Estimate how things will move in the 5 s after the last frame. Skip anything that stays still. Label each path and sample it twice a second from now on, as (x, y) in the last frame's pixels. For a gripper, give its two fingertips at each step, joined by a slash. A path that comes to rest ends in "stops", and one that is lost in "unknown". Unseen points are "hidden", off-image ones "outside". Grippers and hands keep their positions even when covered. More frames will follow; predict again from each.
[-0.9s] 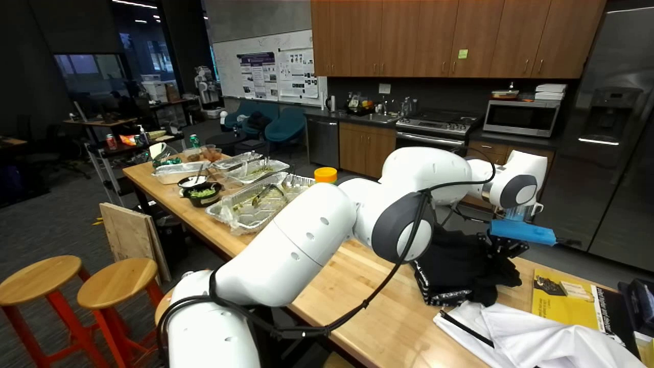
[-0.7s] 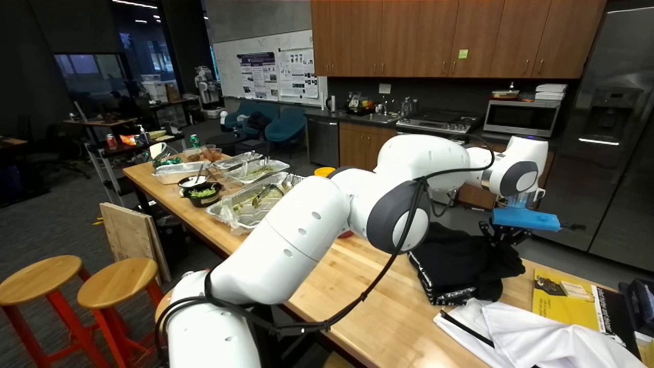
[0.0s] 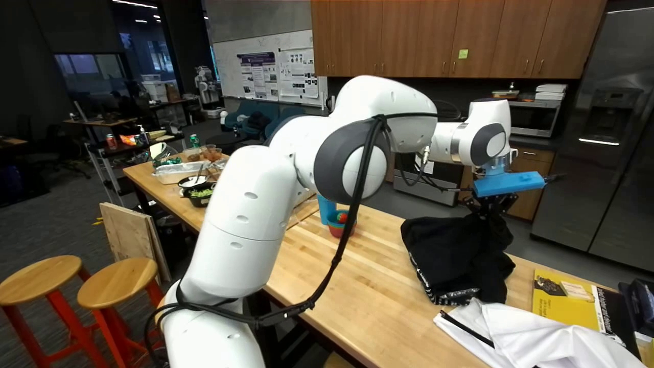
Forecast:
black sweatshirt with white lettering: (457, 258) (455, 257) (456, 257) (460, 258) (464, 258) (468, 258) (467, 262) (466, 264) (466, 264) (465, 264) (453, 280)
gripper: (492, 225)/(488, 226) (466, 218)/(461, 218) (481, 219)/(477, 219) (500, 226)/(496, 225) (515, 231)/(502, 228) (528, 209)/(508, 205) (510, 208)/(487, 204) (491, 231)/(464, 224) (483, 265)/(468, 262) (476, 263)/(471, 262) (465, 279)/(460, 279)

